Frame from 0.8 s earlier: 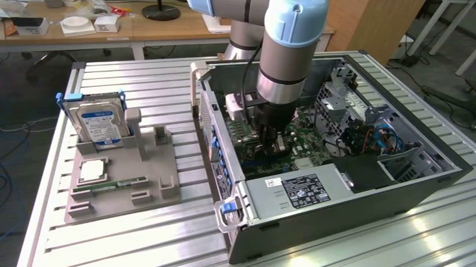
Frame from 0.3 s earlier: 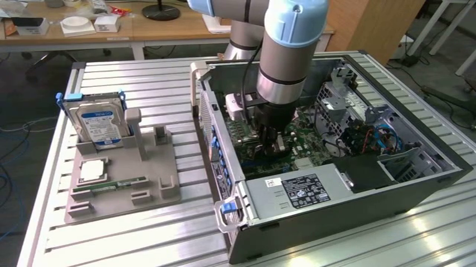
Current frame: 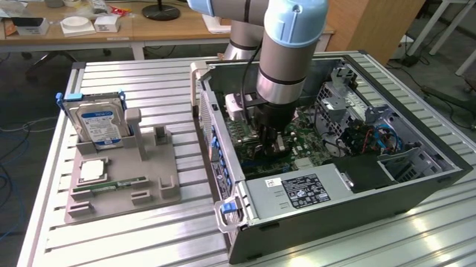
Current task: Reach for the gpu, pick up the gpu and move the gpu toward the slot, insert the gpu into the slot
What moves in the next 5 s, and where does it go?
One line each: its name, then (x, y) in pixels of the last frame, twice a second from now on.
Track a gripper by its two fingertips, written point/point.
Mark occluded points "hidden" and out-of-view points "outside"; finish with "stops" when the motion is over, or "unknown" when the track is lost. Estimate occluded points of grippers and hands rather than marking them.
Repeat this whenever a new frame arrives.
gripper: (262, 151)/(264, 157) (262, 151)/(264, 157) (261, 152)/(264, 158) (261, 152)/(264, 158) (261, 152)/(264, 158) (261, 152)/(264, 158) (261, 152)/(264, 158) (261, 152)/(264, 158) (261, 149)/(265, 157) (262, 145)/(266, 153) (264, 141)/(267, 149)

